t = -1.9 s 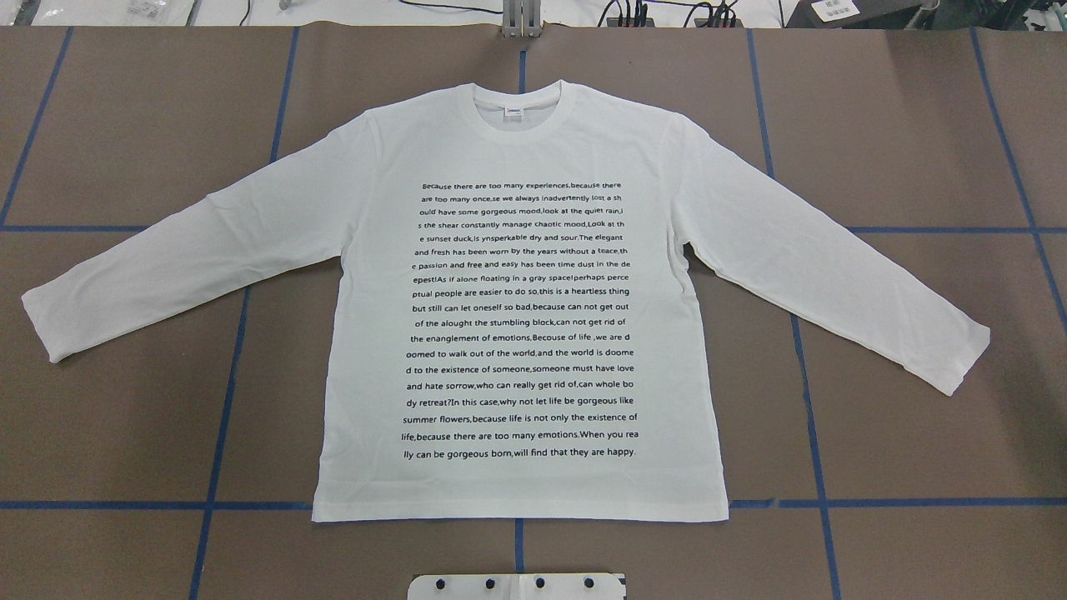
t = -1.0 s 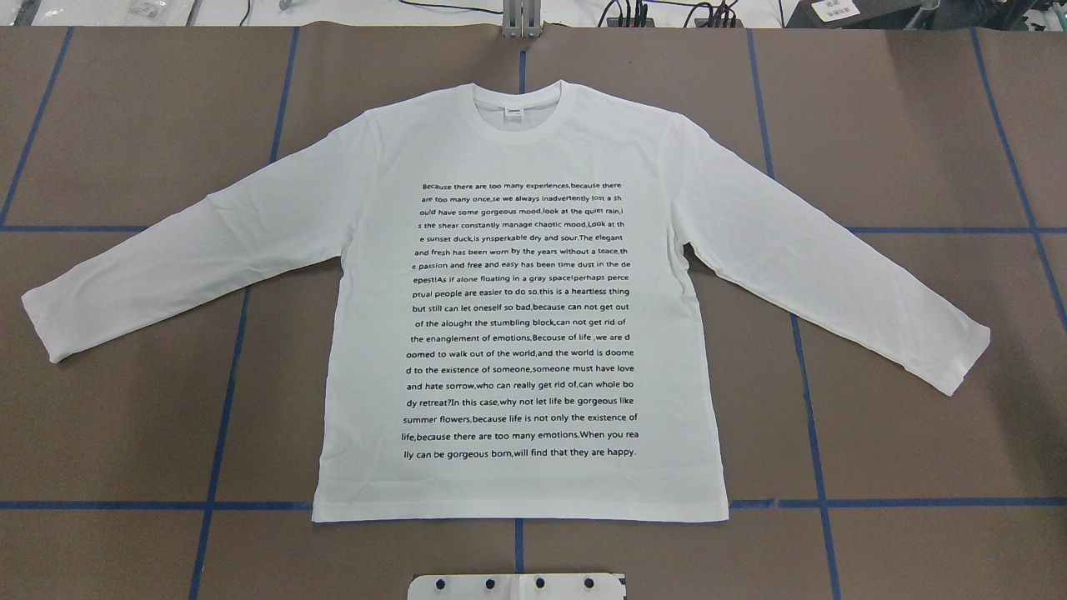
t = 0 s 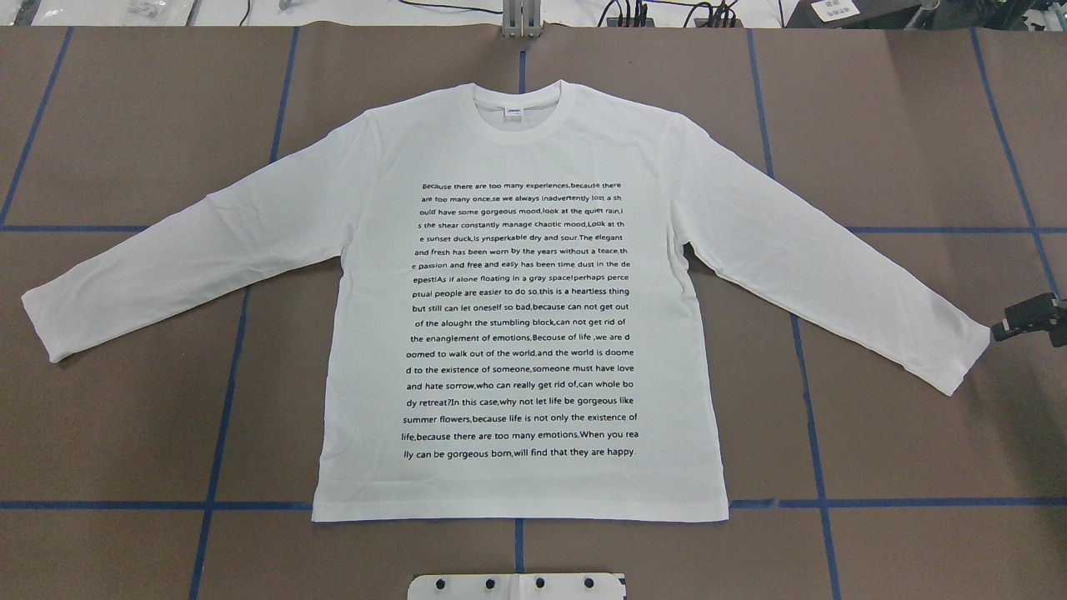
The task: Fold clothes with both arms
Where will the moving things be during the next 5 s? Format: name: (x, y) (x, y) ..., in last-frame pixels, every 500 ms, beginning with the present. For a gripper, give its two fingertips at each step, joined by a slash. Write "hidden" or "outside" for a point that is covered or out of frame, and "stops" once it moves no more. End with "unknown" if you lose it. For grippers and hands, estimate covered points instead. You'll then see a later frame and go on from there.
white long-sleeve printed shirt: (514, 300) (514, 300) (514, 300) (514, 300) (514, 300) (512, 300) (509, 299) (498, 297) (491, 301) stops
robot's right gripper: (998, 334)/(1052, 340) (975, 321)/(1026, 338) (959, 323)/(1011, 340) (960, 329)/(1006, 345) (972, 337)/(983, 341) (965, 331)/(966, 332) (897, 271)/(897, 271) (675, 168)/(676, 169) (439, 111)/(440, 112) (365, 144)/(371, 152) (321, 136)/(364, 185)

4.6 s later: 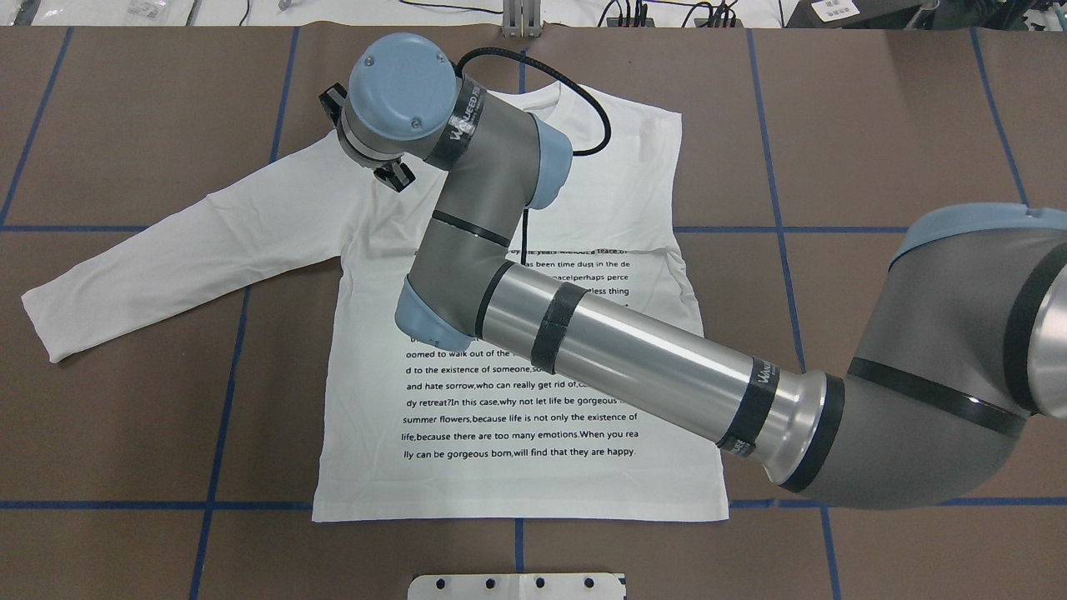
robot's left gripper: outside outside outside/(7, 221) outside/(44, 251) (2, 282)/(48, 283) (18, 297)/(58, 300) (30, 301)/(55, 303) (61, 287)/(65, 287) (50, 286)/(52, 286) (12, 285)/(40, 290) (10, 289)/(38, 293)
robot's right gripper: (355, 146)/(366, 159) (326, 134)/(372, 187) (513, 125)/(556, 180) (697, 128)/(744, 177) (739, 147)/(787, 193) (742, 152)/(790, 198) stops

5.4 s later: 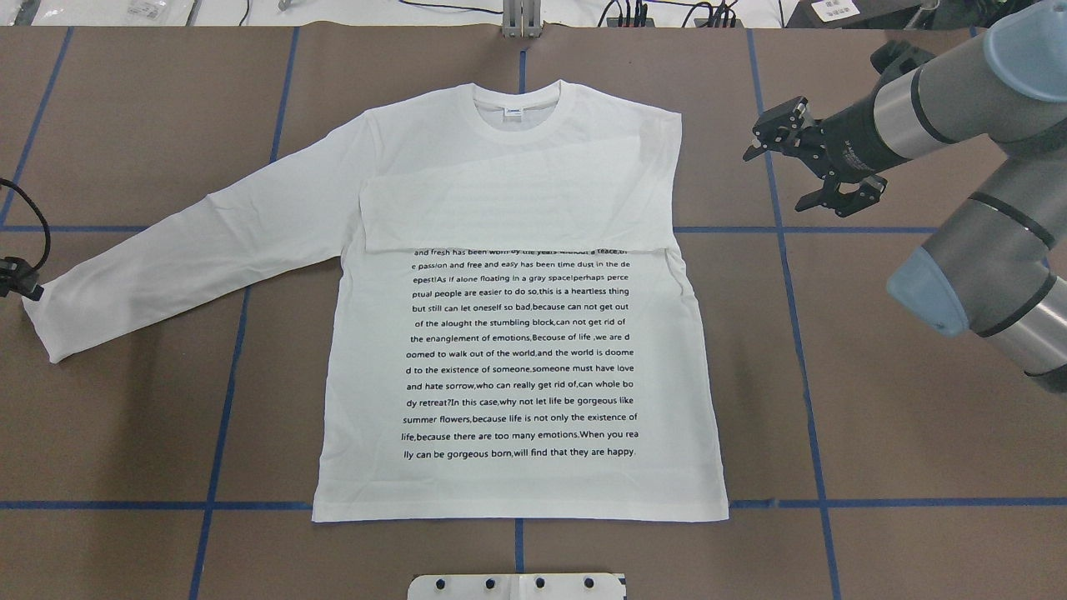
white long-sleeve printed shirt: (490, 303) (490, 303) (487, 303) (489, 303) (499, 303) (513, 308) stops
robot's left gripper: (9, 291)/(39, 295) (20, 300)/(49, 305) (37, 304)/(41, 305) (86, 297)/(88, 297) (265, 241)/(266, 240) (477, 177)/(478, 177) (612, 195)/(614, 194) (628, 232)/(654, 221) (590, 256)/(648, 228) (479, 289)/(533, 263) (434, 300)/(485, 276)
robot's right gripper: (749, 158)/(796, 203) (749, 159)/(797, 204) (749, 159)/(797, 204) (752, 158)/(799, 204) (813, 160)/(864, 200) (891, 168)/(945, 202) (937, 185)/(993, 214) (935, 184)/(990, 213) (855, 215)/(910, 247) (725, 341)/(778, 382) (704, 463)/(757, 502)

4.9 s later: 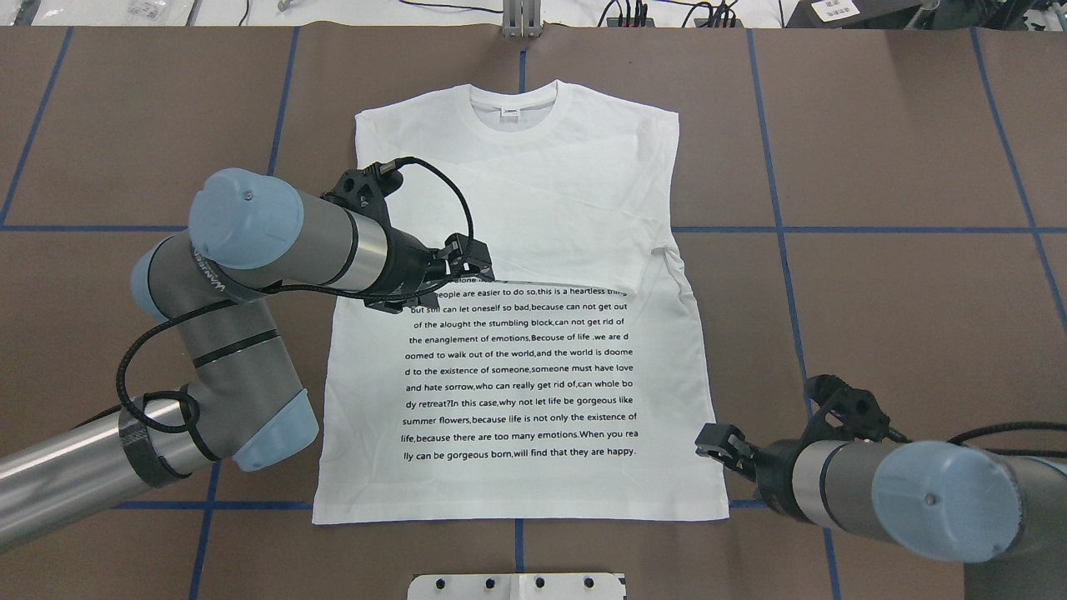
robot's left gripper: (440, 299)/(491, 274) (430, 301)/(480, 277) (429, 301)/(480, 277) (424, 304)/(474, 279) (422, 304)/(473, 280) (422, 304)/(473, 280) (423, 304)/(473, 279) (414, 305)/(464, 281) (380, 322)/(430, 298) (318, 424)/(372, 404) (296, 526)/(351, 504)
robot's right gripper: (703, 445)/(755, 484) (707, 480)/(758, 519) (702, 482)/(749, 518) (704, 487)/(745, 518) (702, 494)/(744, 525) (702, 499)/(743, 530) (709, 506)/(733, 524) (718, 516)/(718, 516) stops

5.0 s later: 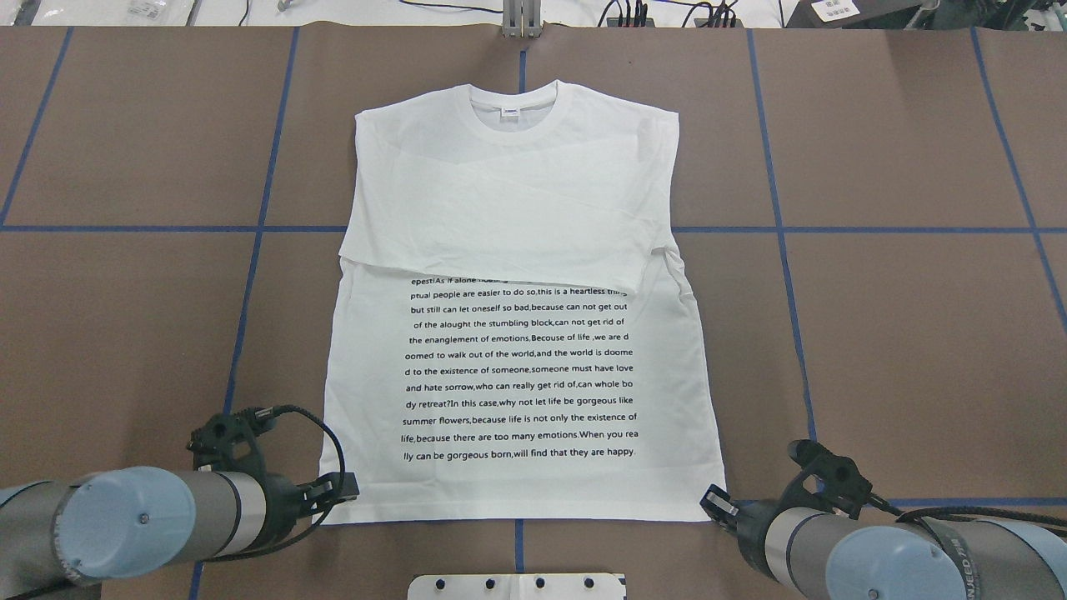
white long-sleeve printed shirt: (518, 312) (518, 312) (518, 312) (518, 312) (520, 317) (522, 325) (528, 345) (533, 355) (532, 307) (526, 253) (522, 234)
robot's left gripper: (296, 527)/(351, 505) (308, 541)/(341, 528) (309, 533)/(338, 521) (311, 529)/(334, 519) (323, 521)/(323, 521) (334, 524)/(334, 524) (346, 568)/(346, 568) (336, 523)/(336, 523) (357, 327)/(357, 327) (351, 172)/(351, 172) (346, 130)/(346, 130)
robot's right gripper: (719, 514)/(719, 514) (718, 514)/(718, 514) (718, 514)/(718, 514) (718, 513)/(718, 513) (718, 513)/(718, 513) (721, 517)/(721, 517) (745, 568)/(745, 568) (761, 503)/(761, 503) (723, 317)/(723, 317) (710, 201)/(710, 201) (696, 148)/(696, 148)

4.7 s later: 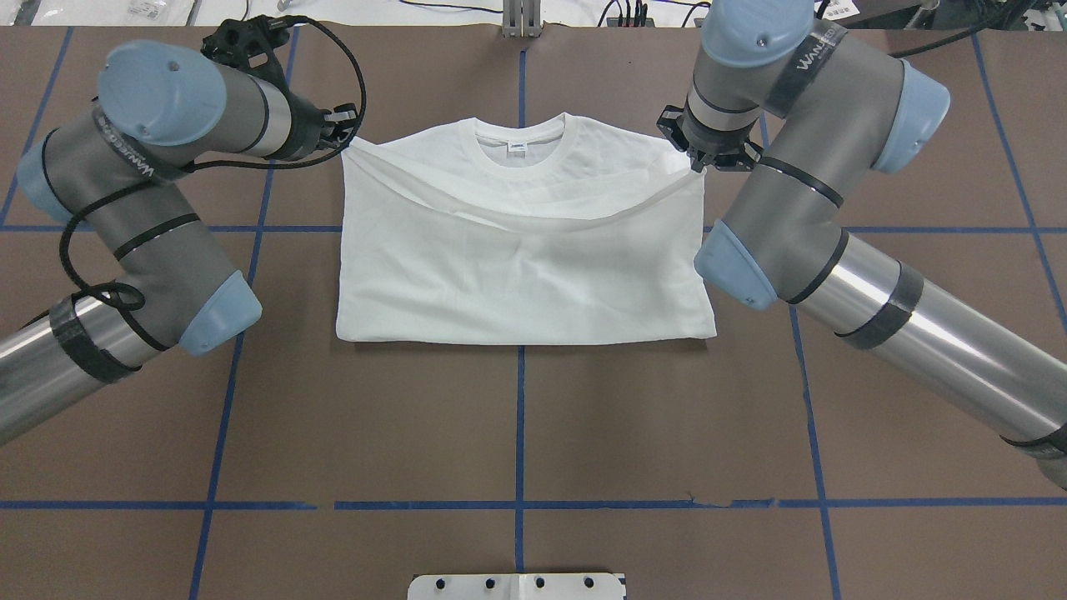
robot's left gripper: (344, 138)/(344, 138) (345, 130)/(345, 130) (346, 129)/(346, 129) (347, 119)/(347, 119) (340, 121)/(347, 119) (327, 125)/(351, 118) (325, 125)/(356, 115) (328, 124)/(360, 114) (328, 125)/(359, 115) (328, 125)/(359, 115) (335, 119)/(366, 110)
robot's right gripper: (699, 164)/(699, 164) (696, 145)/(696, 145) (695, 144)/(695, 144) (700, 134)/(700, 134) (693, 130)/(694, 130) (678, 117)/(700, 128) (674, 175)/(703, 195) (682, 253)/(710, 283) (674, 270)/(703, 301) (672, 291)/(686, 307) (691, 342)/(691, 342)

